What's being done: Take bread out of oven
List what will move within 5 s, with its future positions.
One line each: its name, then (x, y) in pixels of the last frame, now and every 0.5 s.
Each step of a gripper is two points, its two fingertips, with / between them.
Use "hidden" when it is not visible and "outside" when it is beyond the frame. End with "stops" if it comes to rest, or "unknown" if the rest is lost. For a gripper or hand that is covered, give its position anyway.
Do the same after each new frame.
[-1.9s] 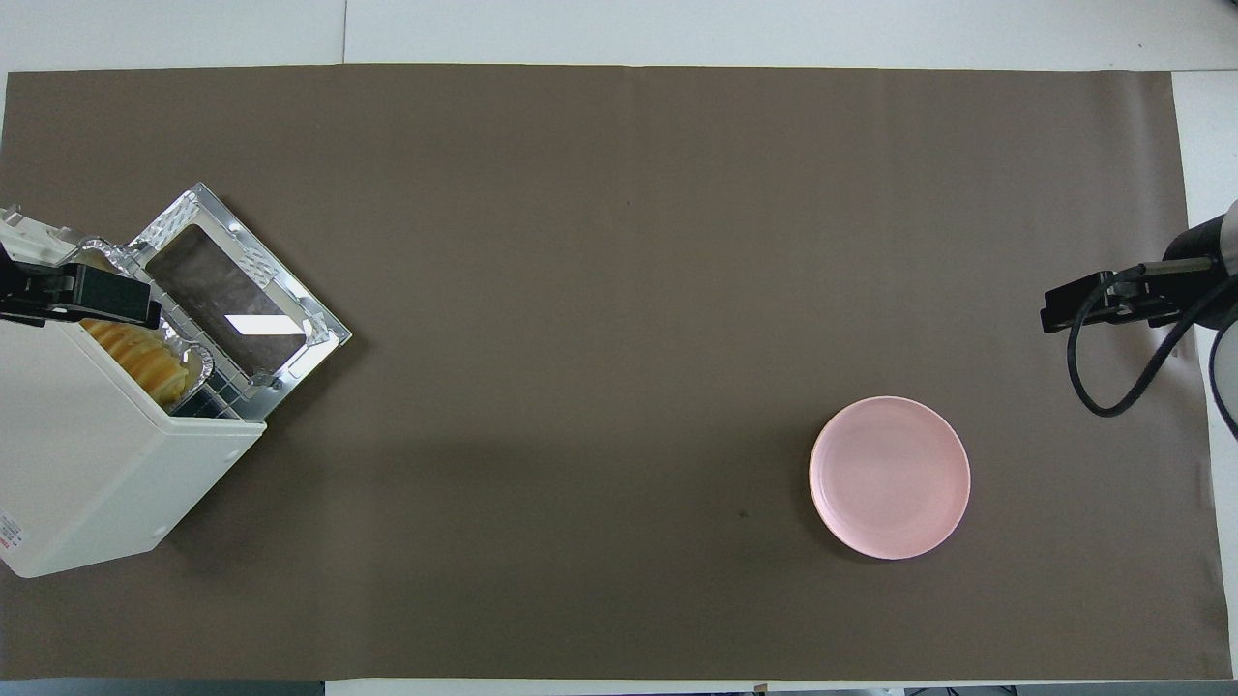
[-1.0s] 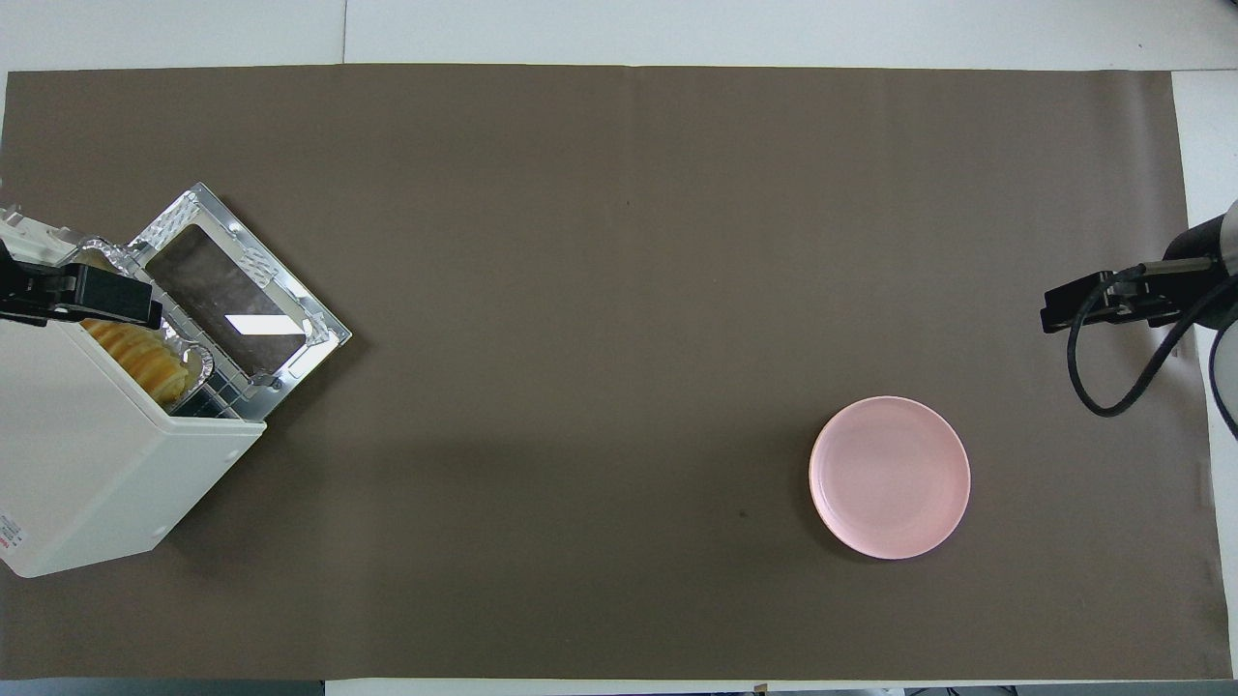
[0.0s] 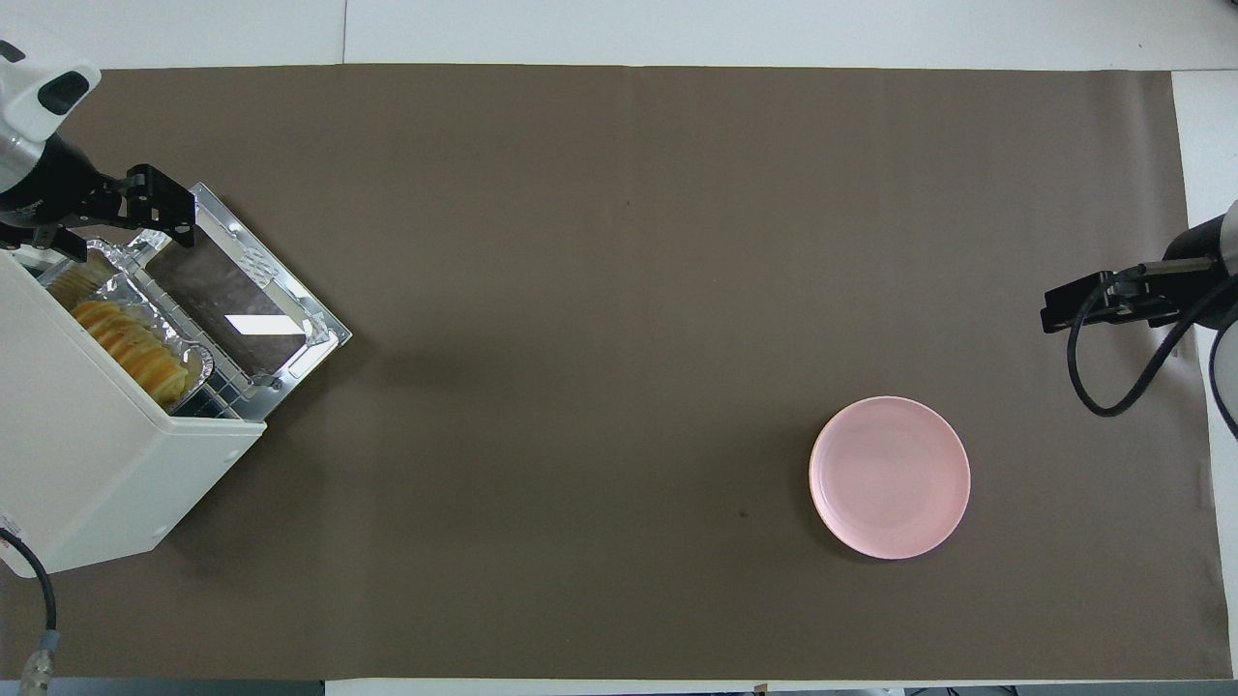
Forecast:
robot's left gripper: (177, 238)/(75, 252) (170, 206)/(77, 235) (179, 225)/(97, 262) (197, 233)/(125, 273) (196, 233)/(127, 275) (212, 244)/(147, 287) (212, 245)/(148, 288) (212, 244)/(147, 287) (190, 239)/(117, 280) (191, 242)/(117, 282) (213, 264)/(142, 302)

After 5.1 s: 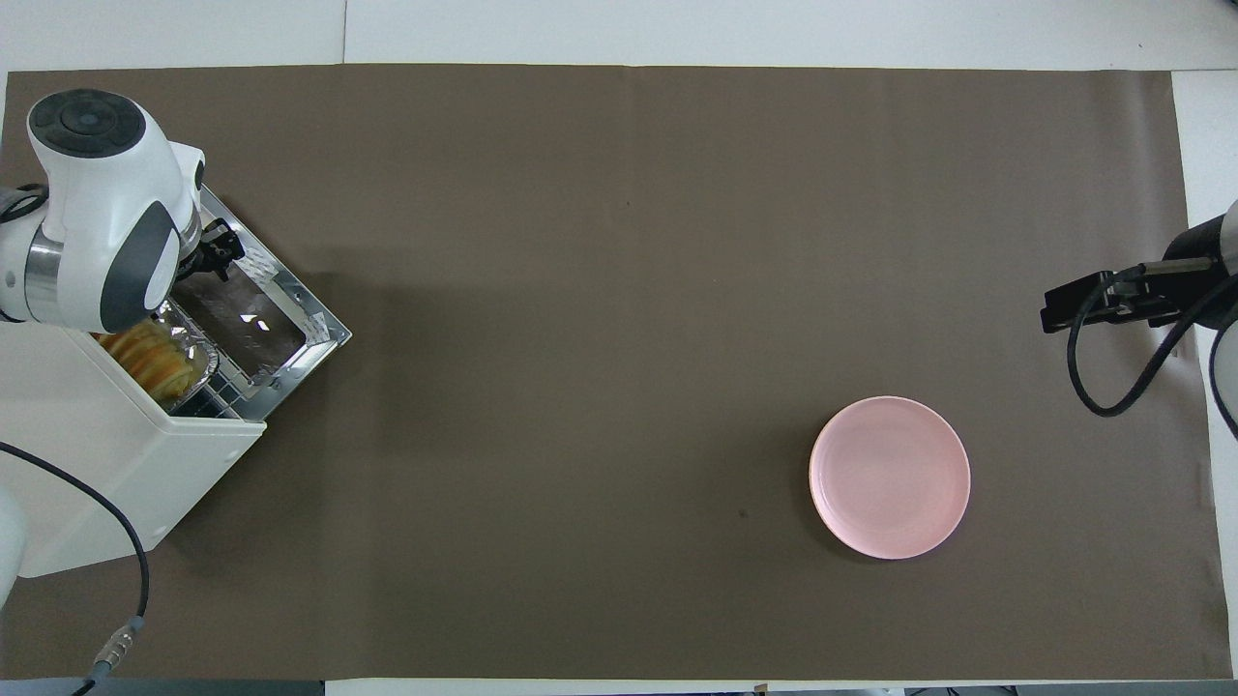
aluminium foil tray: (130, 333) (156, 327) (253, 313) (398, 320) (531, 348) (614, 334) (660, 342) (671, 363) (680, 384) stops
golden ridged bread roll: (133, 346) (162, 338) (259, 318) (404, 324) (536, 353) (614, 345) (658, 349) (669, 369) (678, 390) (669, 385) (669, 385)
robot's left gripper: (213, 273)/(148, 309) (191, 299)/(173, 308) (290, 240)/(289, 241) (455, 267)/(453, 267) (581, 292)/(580, 293) (674, 323)/(672, 323) (714, 358)/(713, 358) (720, 373)/(719, 373) (724, 378)/(723, 378) (734, 327)/(678, 332) (590, 227)/(498, 236)

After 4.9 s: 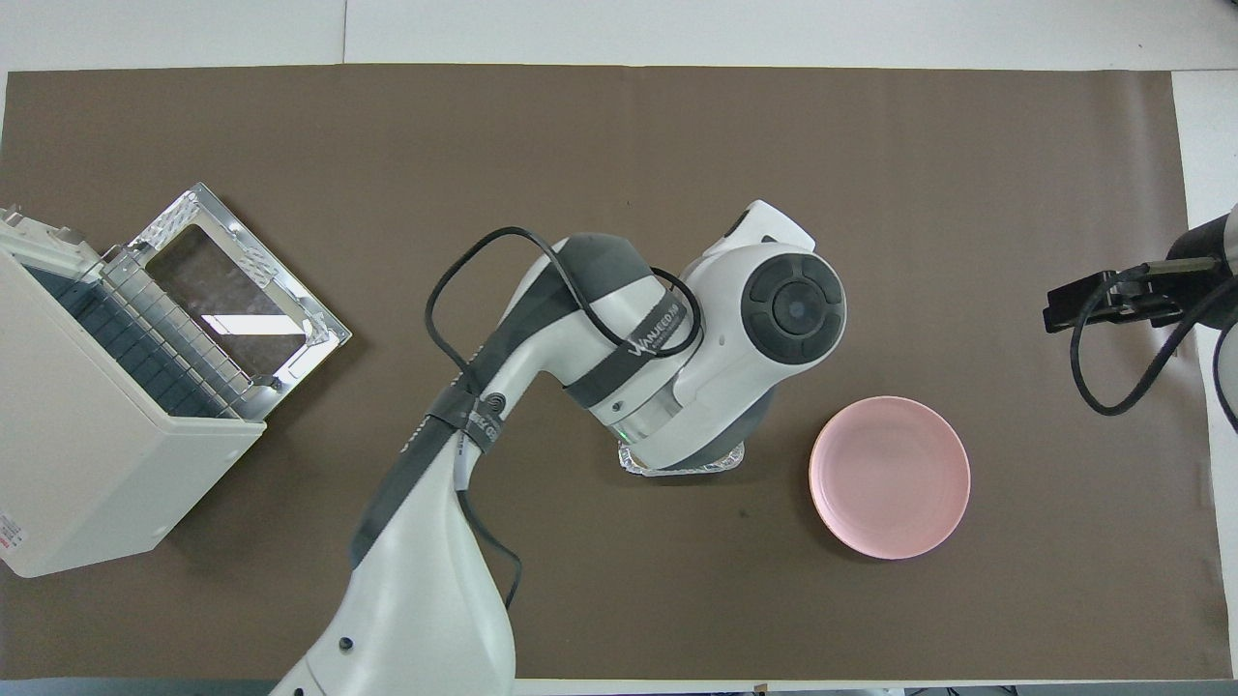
aluminium foil tray: (675, 381) (675, 381) (675, 381) (676, 381) (678, 381) (729, 360) (860, 305) (900, 297) stops
golden ridged bread roll: (669, 385) (669, 385) (669, 385) (670, 385) (673, 385) (722, 364) (848, 310) (886, 304) stops
robot's left gripper: (627, 237)/(539, 247) (255, 194)/(143, 189) (183, 282)/(71, 274) (198, 309)/(94, 306) (215, 314)/(112, 305) (207, 317)/(105, 309) (200, 317)/(97, 310) stops
robot's right gripper: (1148, 317)/(1049, 324) (985, 303)/(894, 321) (818, 323)/(742, 329) (771, 384)/(701, 385) (755, 393)/(720, 393) (751, 362)/(750, 362) (917, 307)/(916, 307) (948, 311)/(947, 311) (959, 307)/(930, 306) (965, 298)/(898, 295) (923, 319)/(858, 316)

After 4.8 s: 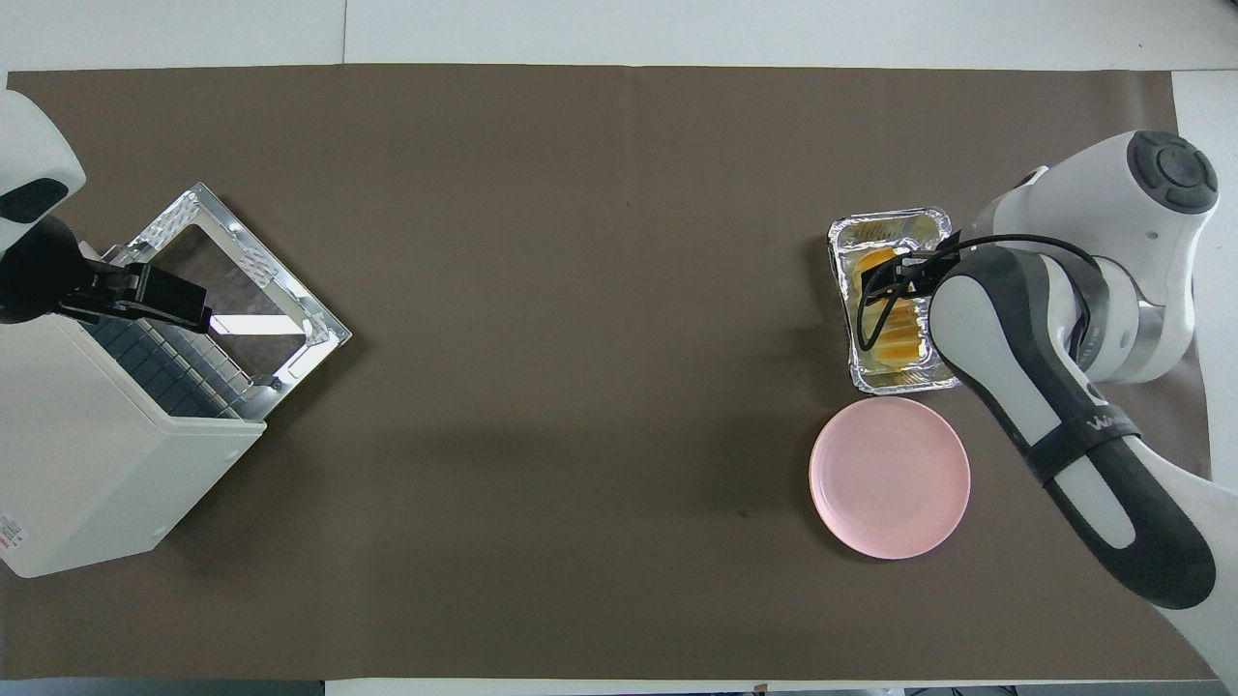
golden ridged bread roll: (886, 309) (886, 309) (883, 308) (892, 296) (923, 322) (936, 400) (909, 465) (889, 477) stops
robot's right gripper: (923, 311)/(857, 308) (924, 318)/(860, 315) (901, 323)/(875, 321) (897, 314)/(890, 314) (949, 343)/(943, 343) (940, 476)/(934, 476) (910, 499)/(904, 500) (901, 492)/(894, 492) (962, 439)/(894, 441) (1046, 358)/(960, 357) (1098, 278)/(1005, 274)

